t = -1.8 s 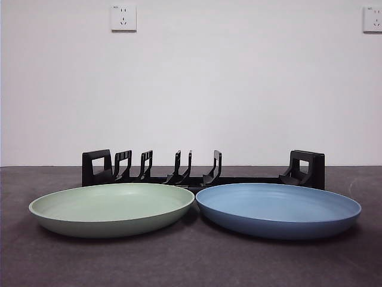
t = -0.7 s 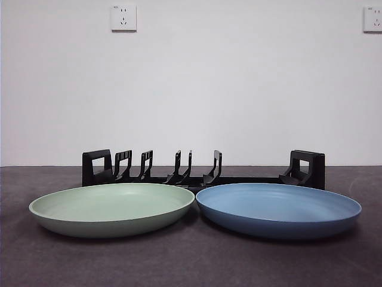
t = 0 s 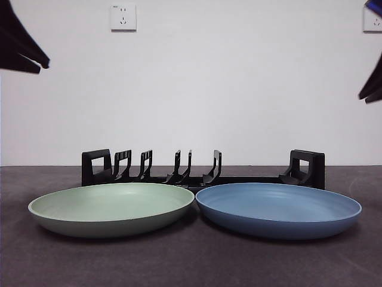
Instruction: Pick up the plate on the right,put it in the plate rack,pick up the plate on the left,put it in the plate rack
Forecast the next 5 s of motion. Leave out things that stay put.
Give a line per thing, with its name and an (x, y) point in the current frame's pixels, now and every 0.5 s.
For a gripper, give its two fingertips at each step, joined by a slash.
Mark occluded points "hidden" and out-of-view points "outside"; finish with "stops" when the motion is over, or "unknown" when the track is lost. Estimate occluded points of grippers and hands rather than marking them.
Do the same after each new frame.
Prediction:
blue plate: (278, 210) (278, 210) (278, 210) (283, 150) (252, 125) (225, 121) (198, 100) (160, 65) (146, 80) (141, 105) (136, 127)
left gripper: (48, 65)/(39, 71) (82, 21)/(62, 30) (121, 8)/(103, 15) (166, 7)/(159, 14) (197, 94)/(202, 91) (209, 130)/(218, 123) (212, 88)/(213, 83) (177, 32)/(171, 31) (155, 41)/(149, 40) (149, 64)/(143, 63) (149, 87)/(142, 85)
right gripper: (359, 97)/(366, 102) (331, 158)/(359, 177) (343, 211)/(356, 214) (353, 148)/(362, 154) (328, 127)/(337, 134) (293, 94)/(313, 111) (307, 29)/(334, 41) (321, 0)/(356, 11) (319, 0)/(357, 14) stops

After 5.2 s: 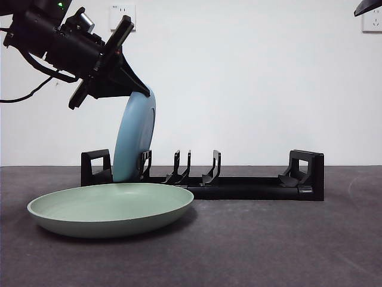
green plate: (112, 209) (112, 209) (112, 209) (112, 209) (112, 209) (123, 206) (180, 134) (195, 109) (208, 96) (235, 67) (219, 27)
left gripper: (149, 94)/(142, 93) (156, 77)/(138, 95) outside outside outside (109, 6)/(118, 1) (159, 86)/(175, 64) (179, 134)/(191, 99) (203, 114)/(208, 106) (243, 68)/(241, 62) outside
right gripper: (316, 0)/(355, 14) (305, 0)/(351, 23) (256, 52)/(299, 85) (182, 178)/(231, 203) (178, 199)/(203, 215) (204, 202)/(210, 201) (256, 130)/(265, 132) (269, 103)/(278, 107) (268, 98)/(278, 101) outside outside

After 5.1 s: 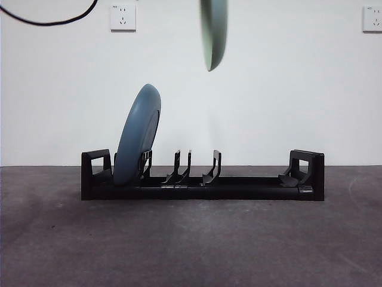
green plate: (214, 18) (203, 76) (202, 96) (210, 104) (208, 121) (211, 135) (212, 138) stops
left gripper: outside (210, 36)/(203, 36) (212, 61)/(205, 61) (222, 76)/(215, 74) (222, 96)/(215, 94) (227, 100)/(219, 102) (244, 65)/(224, 78) outside outside outside outside

